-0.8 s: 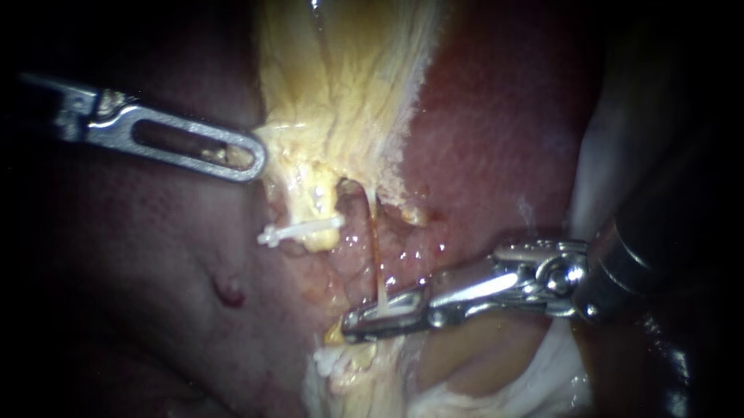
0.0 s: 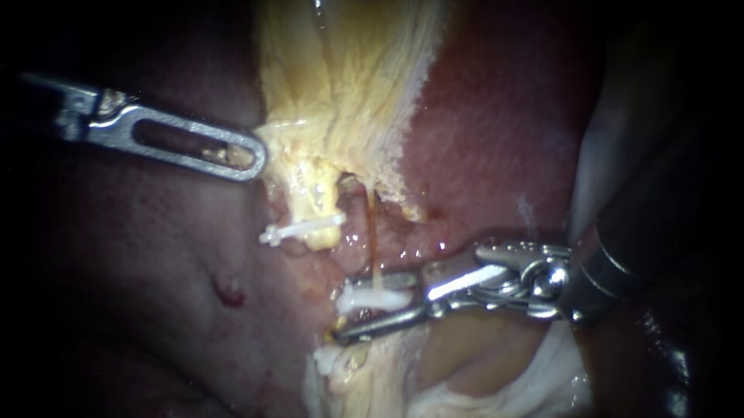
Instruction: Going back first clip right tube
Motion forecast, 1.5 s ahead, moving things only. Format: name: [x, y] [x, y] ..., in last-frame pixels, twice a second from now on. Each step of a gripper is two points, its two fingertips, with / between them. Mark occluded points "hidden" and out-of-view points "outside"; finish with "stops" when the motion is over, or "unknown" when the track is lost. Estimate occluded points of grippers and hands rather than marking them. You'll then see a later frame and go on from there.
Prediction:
yellowish gallbladder: [342, 100] [342, 100] [342, 102] [357, 104]
white surgical clip: [302, 229] [302, 229] [303, 231] [344, 245]
white surgical clip: [373, 298] [378, 298] [378, 298] [389, 297]
left gripper: [264, 161]/[260, 156] [265, 161]/[262, 156] [265, 166]/[262, 160] [318, 193]/[315, 187]
right gripper: [343, 287]/[331, 337] [381, 248]/[381, 313] [450, 196]/[455, 268] [455, 199]/[460, 269]

